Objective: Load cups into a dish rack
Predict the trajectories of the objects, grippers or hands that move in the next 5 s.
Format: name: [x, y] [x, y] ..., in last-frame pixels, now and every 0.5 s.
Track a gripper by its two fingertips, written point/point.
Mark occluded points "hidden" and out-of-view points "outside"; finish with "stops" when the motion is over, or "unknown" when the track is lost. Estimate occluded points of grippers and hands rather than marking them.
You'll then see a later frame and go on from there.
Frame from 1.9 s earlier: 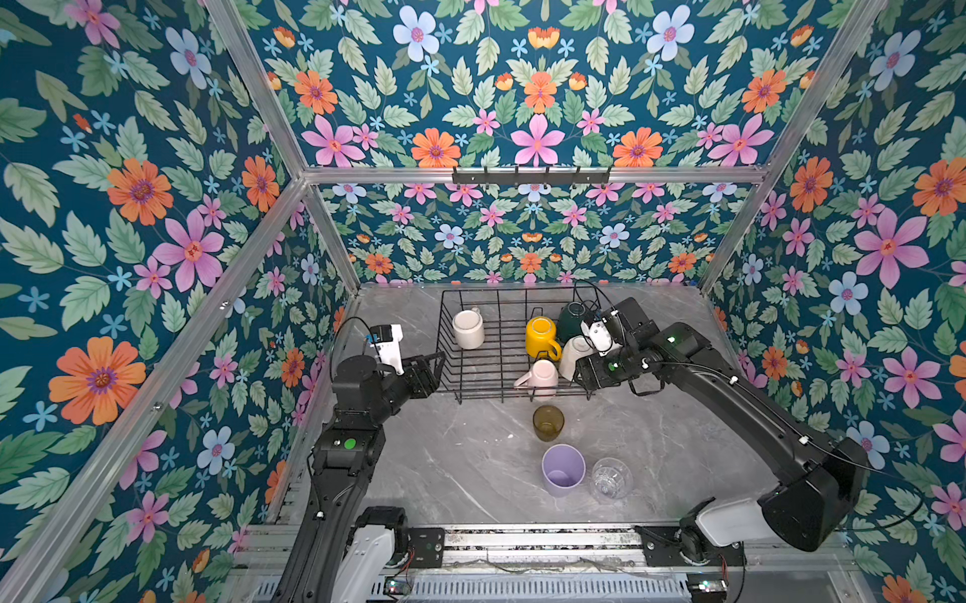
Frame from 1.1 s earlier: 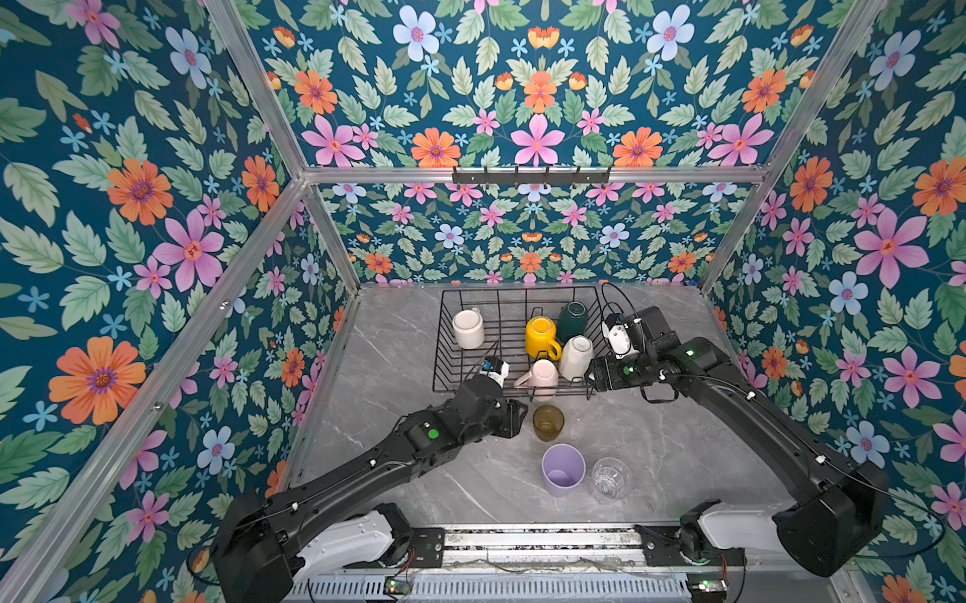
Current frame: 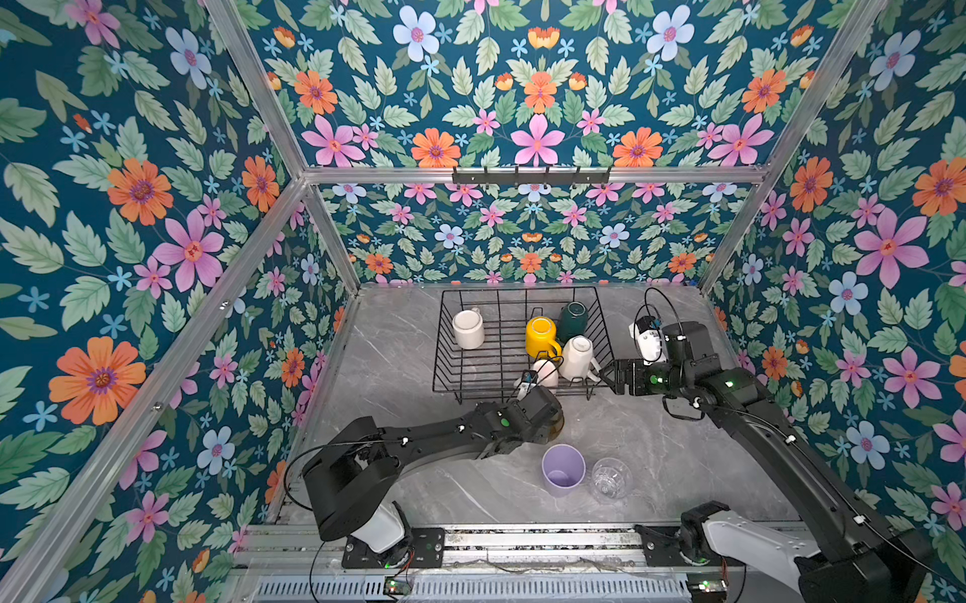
amber glass tumbler: [548, 422] [548, 424] [534, 413] [490, 377] [473, 348] [485, 337] stops
robot's left gripper: [527, 420]/[543, 422] [529, 419]/[539, 420] [527, 416]/[529, 416] [484, 377]/[486, 377] [463, 336]/[464, 336] [478, 332]/[479, 332] stops
robot's right gripper: [600, 374]/[630, 373] [599, 376]/[629, 375] [598, 377]/[628, 376] [588, 365]/[613, 362] [566, 330]/[573, 332] [529, 316]/[533, 319] [506, 326]/[510, 328] [496, 335]/[500, 336] [491, 340]/[494, 341] [486, 342]/[489, 343] [483, 344]/[485, 343]

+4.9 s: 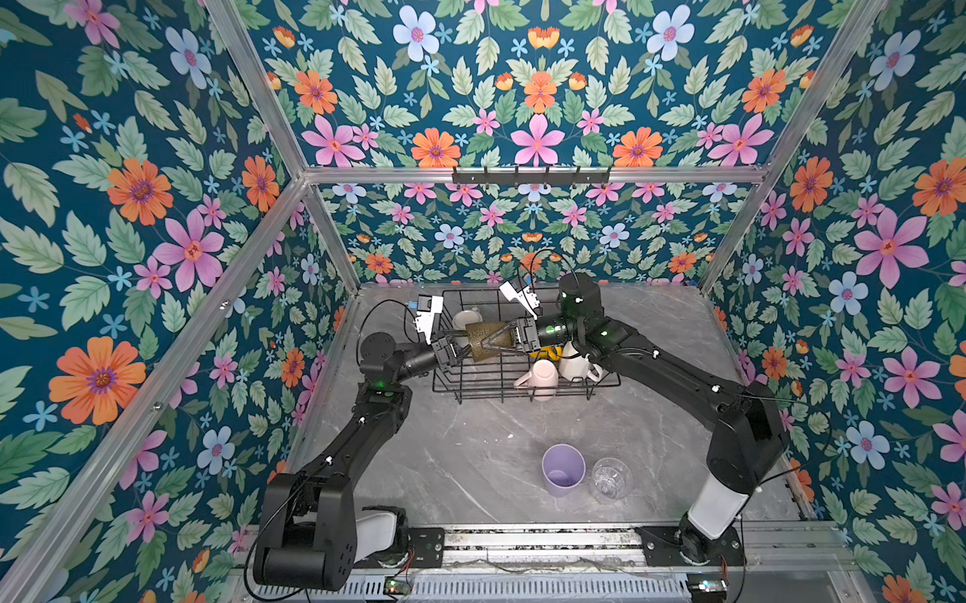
amber glass tumbler: [488, 341] [486, 341] [486, 341] [494, 335] [504, 328] [505, 321] [500, 317] [501, 322] [502, 333] [501, 344] [501, 345]
robot's left gripper: [483, 333]/[483, 333] [483, 333]/[483, 334] [482, 333]/[483, 334] [478, 329]/[481, 332] [434, 317]/[455, 315] [384, 335]/[421, 327] [367, 344]/[408, 335] stops
robot's right gripper: [483, 343]/[486, 343] [483, 344]/[485, 344] [484, 344]/[488, 343] [490, 340]/[496, 337] [502, 334]/[514, 328] [503, 326]/[522, 319] [493, 322]/[513, 313] [495, 328]/[515, 318] [494, 342]/[512, 329] [496, 353]/[512, 339] [497, 357]/[514, 342]

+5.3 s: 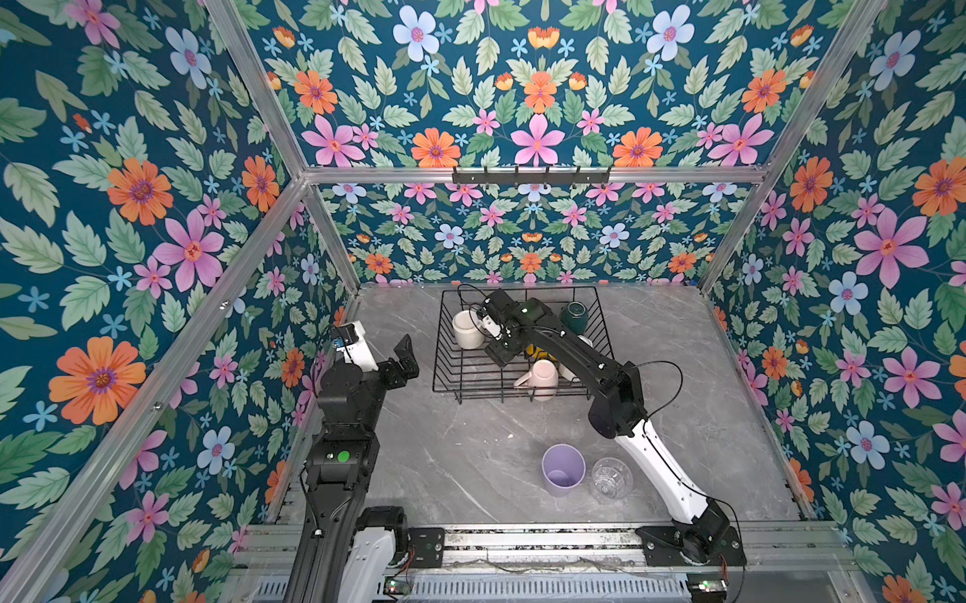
robot's left gripper: [367, 347]/[408, 337] [365, 347]/[407, 337] [365, 347]/[407, 338] [397, 348]/[427, 343] [458, 370]/[482, 373] [510, 404]/[530, 412] [538, 436]/[558, 449] [533, 435]/[556, 448] [462, 377]/[499, 382] [427, 358]/[470, 356] [411, 354]/[455, 350]
robot's right gripper: [497, 360]/[516, 343] [490, 349]/[513, 330] [505, 333]/[535, 318] [579, 333]/[611, 335] [589, 343]/[620, 347] [597, 346]/[628, 352] [597, 348]/[628, 355] [599, 352]/[629, 357] [584, 414]/[608, 405] [577, 450]/[599, 439] [570, 458]/[585, 450]

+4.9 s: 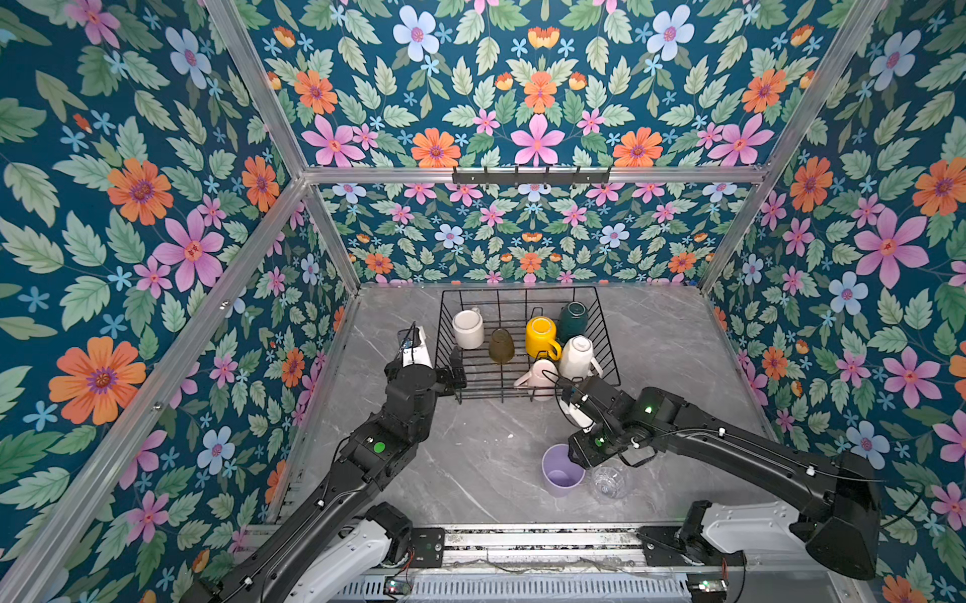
lavender plastic cup: [563, 466] [565, 467] [557, 447] [553, 395] [546, 340] [538, 333] [520, 335] [501, 340] [488, 346] [485, 345] [479, 326]
robot's left gripper: [414, 354]/[457, 350] [401, 357]/[444, 349] [388, 356]/[431, 345] [395, 346]/[434, 338] [433, 334]/[461, 338] [472, 327]/[482, 349] [475, 332]/[481, 358] [476, 335]/[481, 364] [477, 337]/[481, 366] [478, 342]/[479, 356] [474, 331]/[480, 351]
robot's right gripper: [570, 459]/[587, 450] [570, 454]/[578, 449] [572, 440]/[573, 440] [575, 387]/[576, 387] [576, 333]/[576, 333] [569, 328]/[569, 328] [544, 328]/[544, 328] [524, 331]/[524, 331] [511, 335]/[511, 335] [508, 335]/[508, 335] [531, 324]/[535, 326]

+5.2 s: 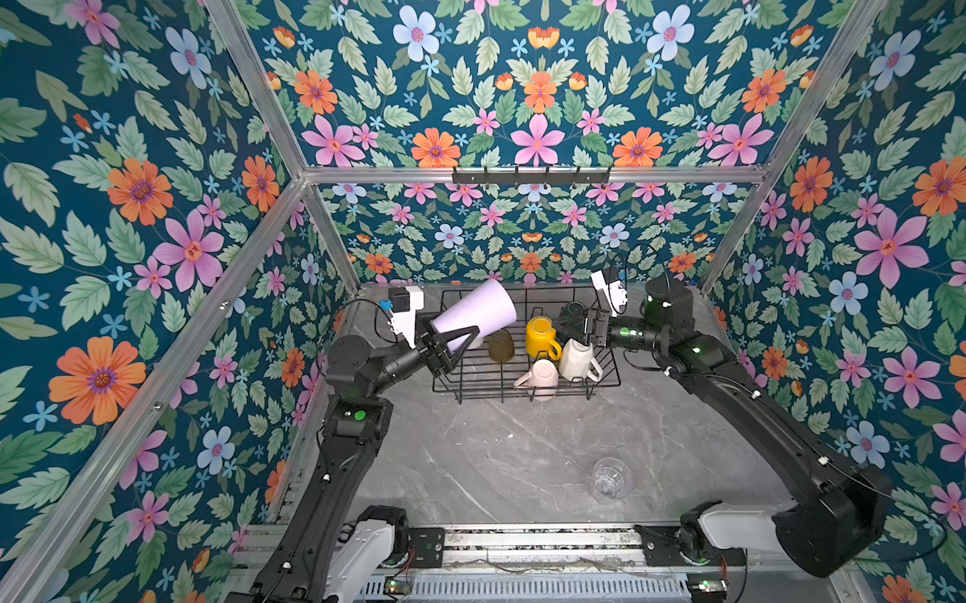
lavender plastic cup: [475, 314] [471, 323] [467, 332] [463, 341] [463, 352] stops
robot's left gripper: [462, 313]/[476, 327] [440, 321]/[462, 323] [454, 333]/[479, 337] [449, 344]/[474, 348] [452, 354]/[476, 359] [453, 356]/[476, 362] [446, 354]/[479, 363] [443, 332]/[480, 340] [420, 321]/[463, 325] [415, 318]/[458, 321] [411, 320]/[455, 322]
robot's right gripper: [554, 323]/[567, 325] [582, 332]/[612, 334] [583, 337]/[615, 337] [583, 342]/[614, 340] [581, 343]/[612, 342] [581, 344]/[612, 342] [581, 346]/[613, 344] [591, 370]/[623, 368] [609, 432]/[634, 432] [614, 465]/[634, 465] [618, 472]/[628, 473]

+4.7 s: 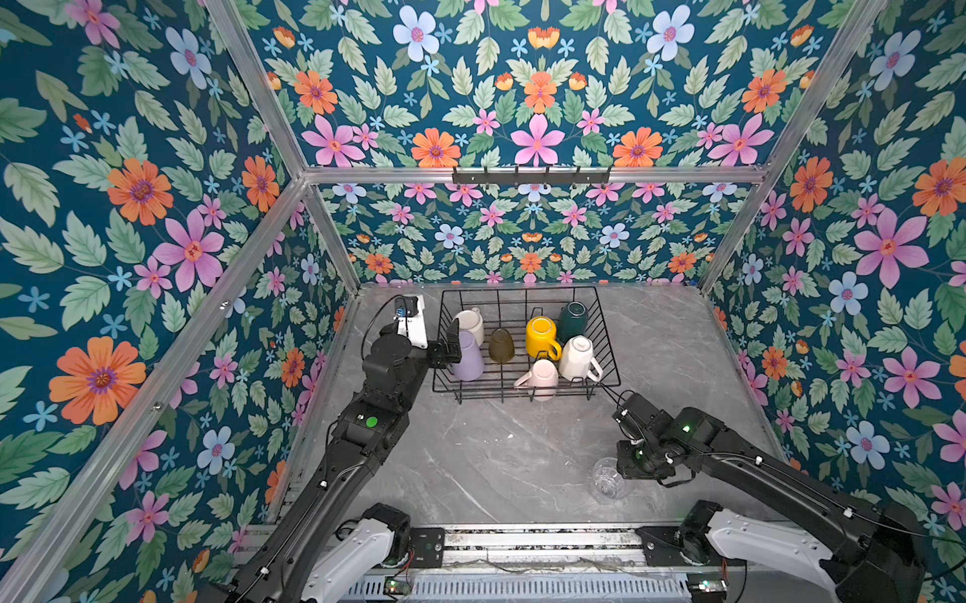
clear glass tumbler: [610, 479] [602, 466] [589, 434] [559, 376] [530, 344] [507, 348] [495, 355] [490, 357] [487, 355] stops
robot's left gripper: [414, 318]/[457, 321] [407, 323]/[451, 323] [397, 326]/[441, 323] [432, 321]/[467, 330] [473, 329]/[492, 357] [481, 331]/[494, 364] [482, 333]/[494, 368] [485, 337]/[494, 372] [488, 339]/[494, 371] [488, 340]/[493, 367] [484, 335]/[492, 361]
robot's right gripper: [618, 471]/[635, 471] [616, 467]/[620, 467] [608, 438]/[610, 438] [575, 371]/[576, 372] [548, 337]/[548, 338] [522, 345]/[522, 345] [509, 350]/[510, 350] [502, 354]/[503, 354] stops

